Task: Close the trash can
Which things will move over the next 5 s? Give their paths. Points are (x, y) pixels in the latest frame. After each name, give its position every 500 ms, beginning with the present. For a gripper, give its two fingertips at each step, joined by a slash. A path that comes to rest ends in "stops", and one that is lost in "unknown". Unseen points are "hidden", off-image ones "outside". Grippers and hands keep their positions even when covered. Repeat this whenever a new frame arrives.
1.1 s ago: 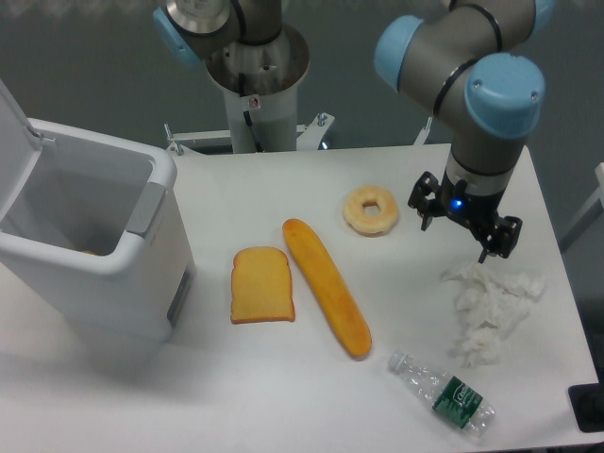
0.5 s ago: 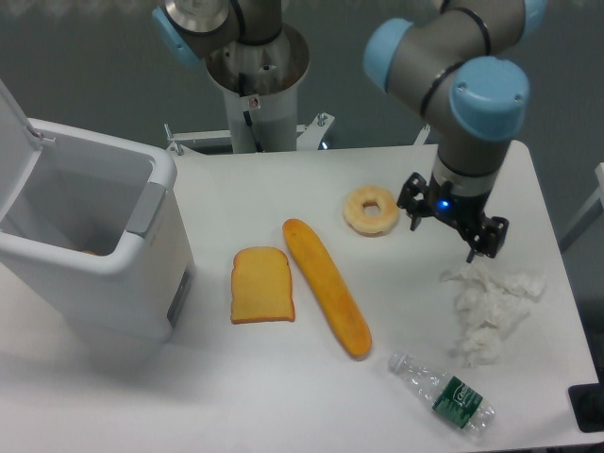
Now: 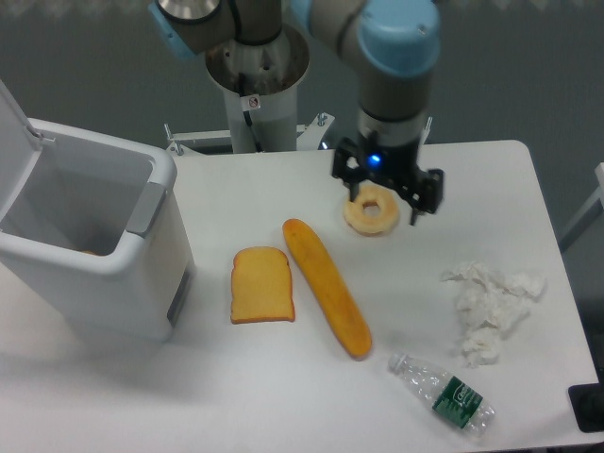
white trash can lid: (6, 151) (6, 151) (6, 151) (6, 151) (6, 151) (6, 151) (6, 149) (7, 145) (23, 157) (48, 174) (64, 187)
gripper: (415, 222)/(359, 201) (314, 154)/(258, 136) (194, 127)/(140, 101) (109, 102)/(54, 70) (59, 105)/(4, 66) (48, 115)/outside (45, 115)/outside (76, 126)/(13, 91) (120, 137)/(54, 107) (153, 171)/(86, 143) (176, 204)/(111, 181)

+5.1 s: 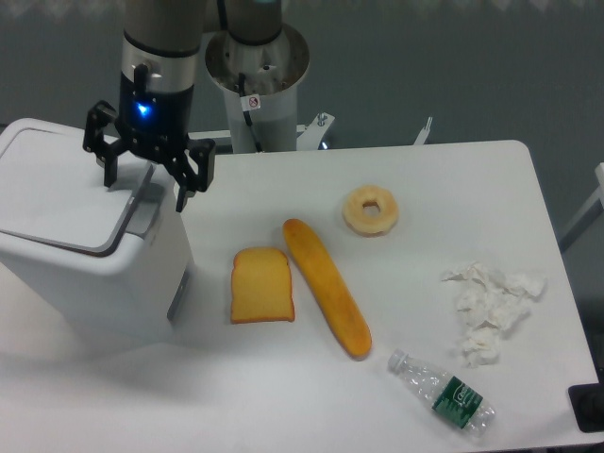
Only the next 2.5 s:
gripper: (177, 207)/(112, 184) (185, 220)/(121, 198) (187, 221)/(122, 200) (271, 208)/(201, 197) (473, 201)/(406, 194) (561, 233)/(498, 219)

